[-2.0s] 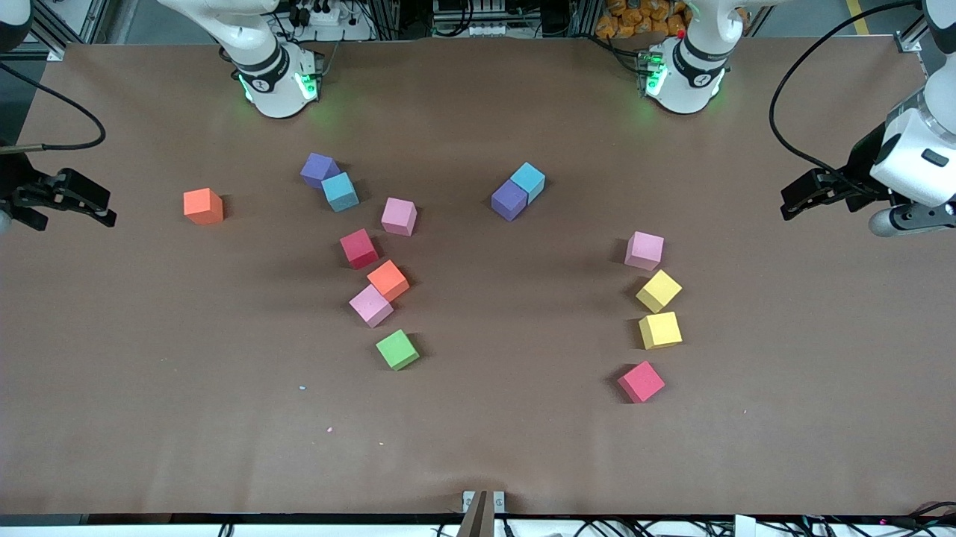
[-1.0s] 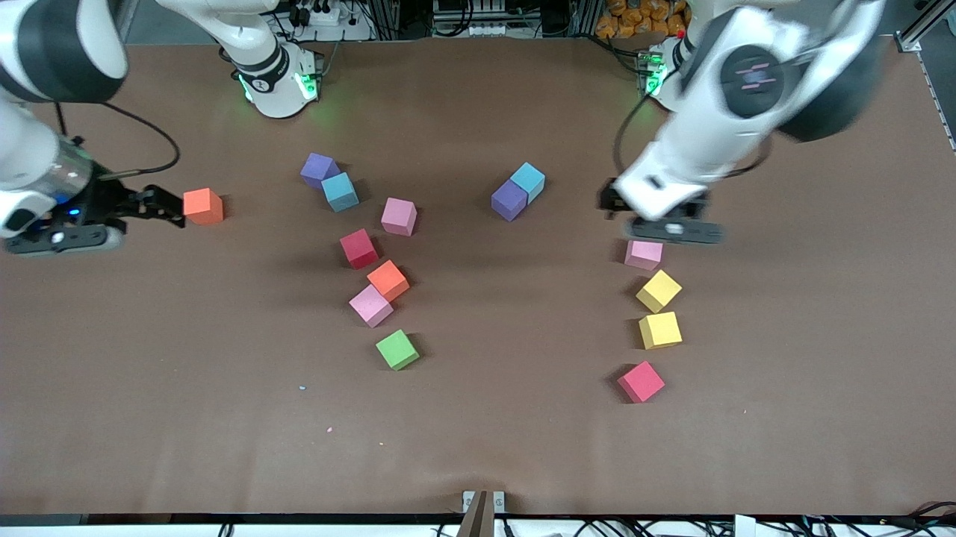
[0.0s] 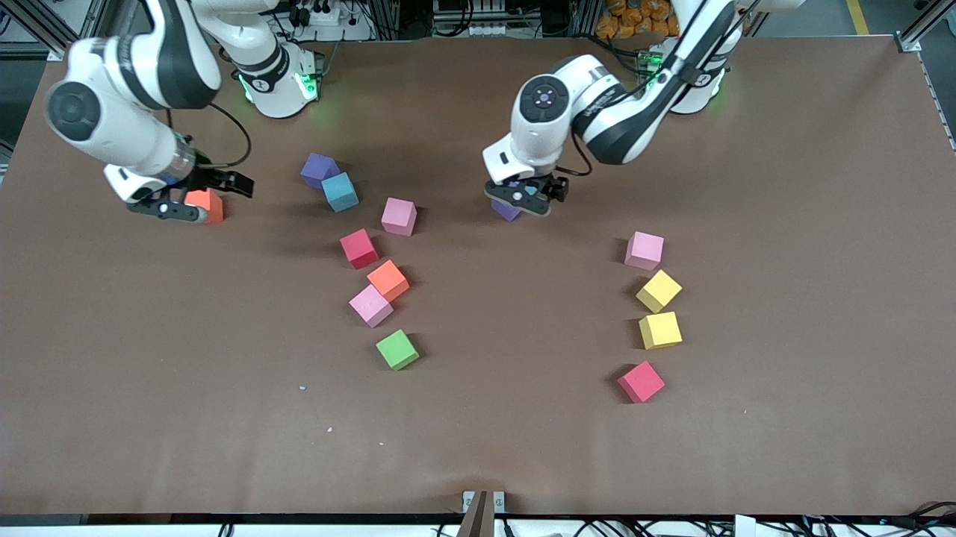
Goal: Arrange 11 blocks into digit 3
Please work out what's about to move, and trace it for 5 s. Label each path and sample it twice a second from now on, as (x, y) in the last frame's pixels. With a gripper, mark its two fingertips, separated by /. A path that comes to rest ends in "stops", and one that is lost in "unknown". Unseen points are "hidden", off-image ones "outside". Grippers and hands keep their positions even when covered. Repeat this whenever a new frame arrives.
purple block: (320, 172) (320, 172) (320, 172) (320, 172) (318, 172) (317, 172) (319, 170) (321, 170) (321, 171) (323, 158) (330, 148)
purple block: (509, 200) (509, 200) (509, 200) (509, 200) (500, 200) (484, 195) (475, 178) stops
robot's left gripper: (508, 184)/(546, 199) (500, 181)/(534, 197) (497, 185)/(530, 201) (495, 189)/(526, 205) (494, 196)/(514, 205) (470, 194)/(492, 193) (462, 174)/(483, 172) (463, 175)/(485, 173) (461, 178)/(497, 174) (476, 184)/(513, 174) (516, 191)/(550, 173)
robot's right gripper: (209, 187)/(250, 194) (268, 176)/(303, 189) (284, 172)/(316, 186) (299, 169)/(332, 180) (302, 168)/(335, 178) (301, 165)/(335, 173) (299, 158)/(333, 164) (301, 163)/(334, 169) (309, 165)/(333, 170) (312, 162)/(335, 166) (305, 135)/(327, 133)

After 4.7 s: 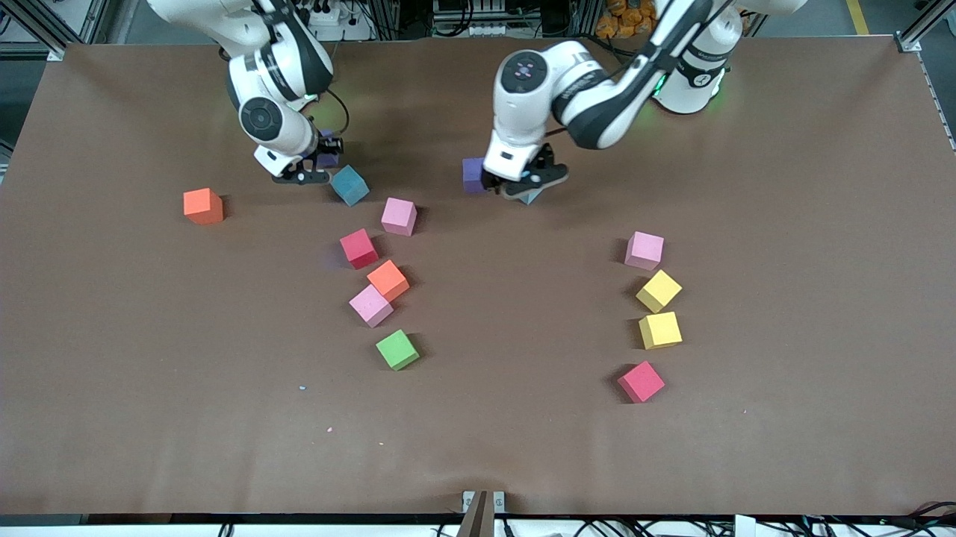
purple block: (324, 152) (335, 144) (358, 142) (391, 148) (420, 150) (438, 171) (441, 180) stops
light blue block: (527, 185) (527, 185) (527, 185) (527, 185) (528, 184) (526, 186) (516, 180) (510, 177) (507, 175) stops
robot's left gripper: (496, 191)/(533, 177) (522, 189)/(553, 168) (522, 197)/(543, 168) (525, 195)/(543, 167) (528, 194)/(538, 176) (530, 198)/(532, 178) (520, 191)/(519, 172) (514, 188)/(513, 168) (509, 186)/(508, 166) stops
robot's right gripper: (312, 152)/(334, 152) (309, 134)/(331, 132) (349, 138)/(369, 144) (383, 146)/(398, 160) (417, 141)/(424, 160) (435, 165)/(439, 184) (435, 173)/(439, 192) stops

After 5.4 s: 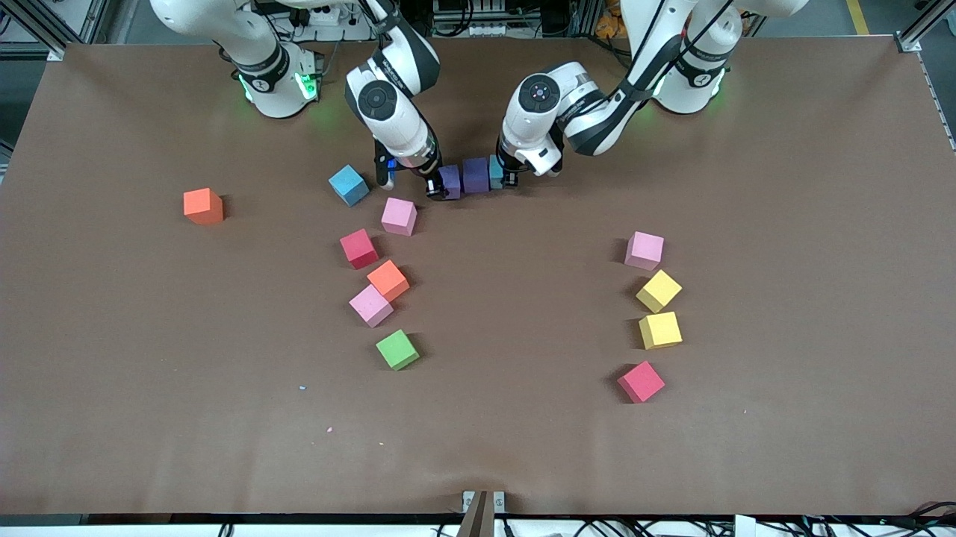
robot's left gripper: (505, 183)/(505, 163) (503, 183)/(503, 163) (502, 183)/(503, 163) (502, 183)/(503, 163) (497, 186)/(499, 155) (494, 181)/(497, 147) (506, 186)/(512, 151) (563, 244)/(576, 203) (643, 287)/(664, 247) (689, 318)/(720, 285) (693, 345)/(728, 318)
robot's right gripper: (442, 175)/(444, 194) (442, 175)/(443, 194) (447, 168)/(447, 188) (448, 166)/(448, 186) (450, 152)/(452, 184) (449, 123)/(453, 160) (424, 124)/(430, 164) (401, 156)/(407, 194) (385, 195)/(384, 232) (386, 195)/(383, 232) (401, 189)/(395, 225)

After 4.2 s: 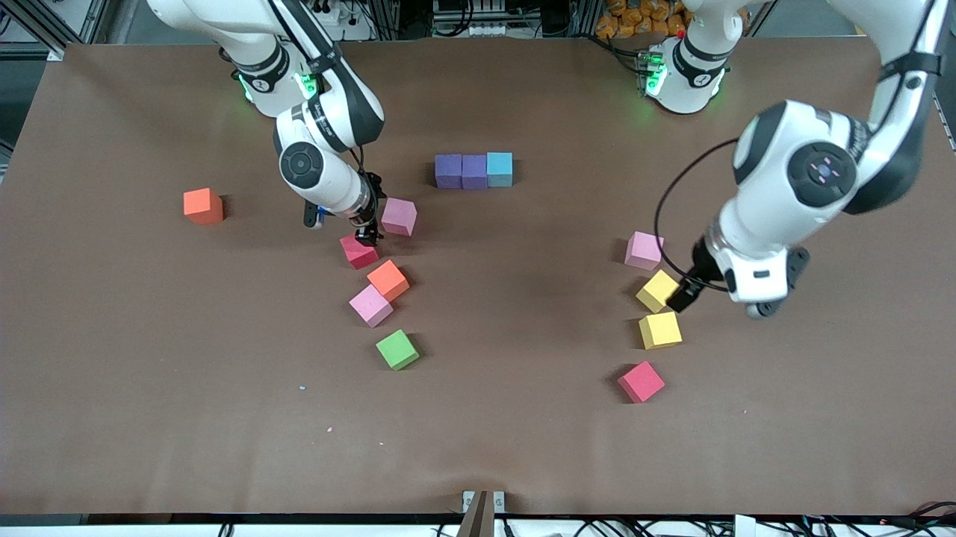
pink block: (399, 216) (400, 215) (401, 214) (402, 213) (403, 213) (408, 213) (424, 212) (435, 209) (442, 197) (448, 193) (451, 194)
robot's left gripper: (672, 303)/(697, 266) (695, 332)/(728, 302) (686, 344)/(721, 319) (649, 296)/(688, 277) (650, 262)/(692, 261) (638, 250)/(679, 253) (636, 247)/(677, 252) (630, 247)/(670, 252) (628, 247)/(667, 252) (630, 247)/(666, 253) (636, 251)/(660, 253)
robot's right gripper: (382, 198)/(379, 236) (390, 192)/(385, 229) (406, 188)/(398, 223) (405, 191)/(397, 226) (404, 198)/(399, 227) (411, 202)/(411, 224) (418, 201)/(428, 219) (426, 206)/(446, 214) (425, 191)/(449, 191) (434, 195)/(458, 195) (441, 193)/(464, 192)

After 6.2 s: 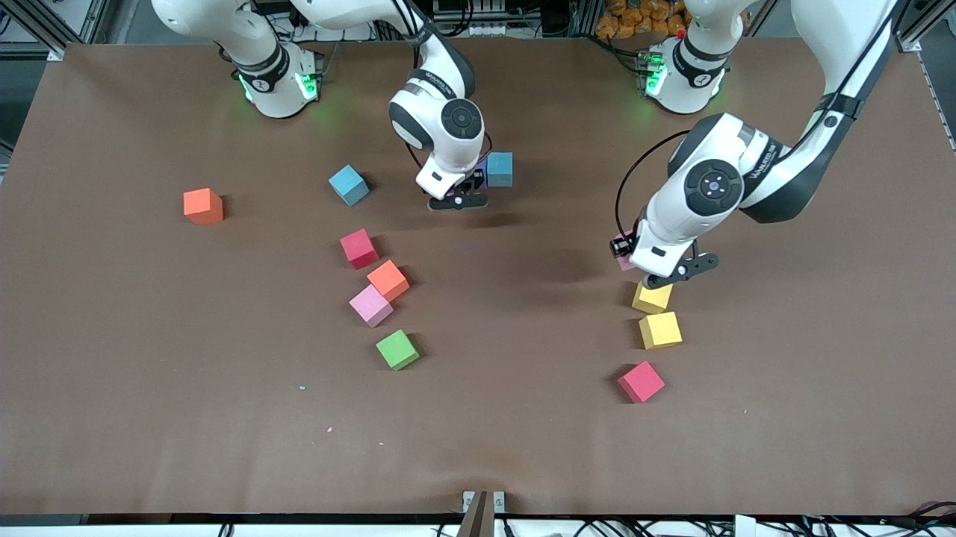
orange block: (388, 280) (388, 280) (388, 280) (388, 280) (388, 280) (388, 280) (388, 280) (388, 282) (397, 277) (418, 263) (450, 237)
robot's right gripper: (437, 194)/(461, 192) (429, 192)/(464, 189) (427, 184)/(464, 181) (405, 199)/(445, 199) (359, 243)/(400, 250) (355, 256)/(383, 283) (377, 262)/(390, 297) (384, 265)/(403, 289) (387, 269)/(404, 284) (412, 250)/(435, 258) (440, 228)/(463, 228)

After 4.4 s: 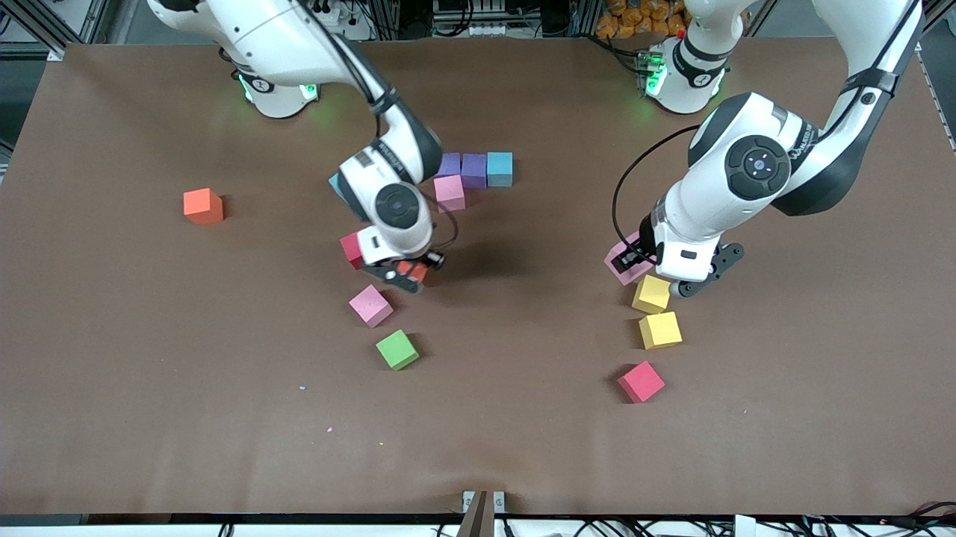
pink block: (629, 261) (629, 261) (629, 261) (629, 261) (629, 261) (629, 261) (629, 261) (619, 253) (604, 242) (563, 233) (523, 223)
orange block: (414, 267) (446, 240) (456, 227) stops
robot's left gripper: (620, 266)/(643, 249) (620, 266)/(643, 249) (620, 266)/(643, 249) (620, 266)/(643, 249) (620, 266)/(643, 249) (620, 266)/(643, 249) (619, 266)/(642, 249) (613, 261)/(632, 241) (600, 257)/(611, 232) (541, 247)/(546, 222) (513, 235)/(513, 211)
robot's right gripper: (406, 253)/(428, 263) (438, 230)/(462, 231) (438, 222)/(461, 221) (440, 220)/(463, 218) (441, 218)/(463, 216) (440, 218)/(463, 215) (432, 217)/(465, 212) (432, 207)/(467, 202) (417, 205)/(457, 202) (359, 224)/(399, 219) (334, 235)/(370, 220)

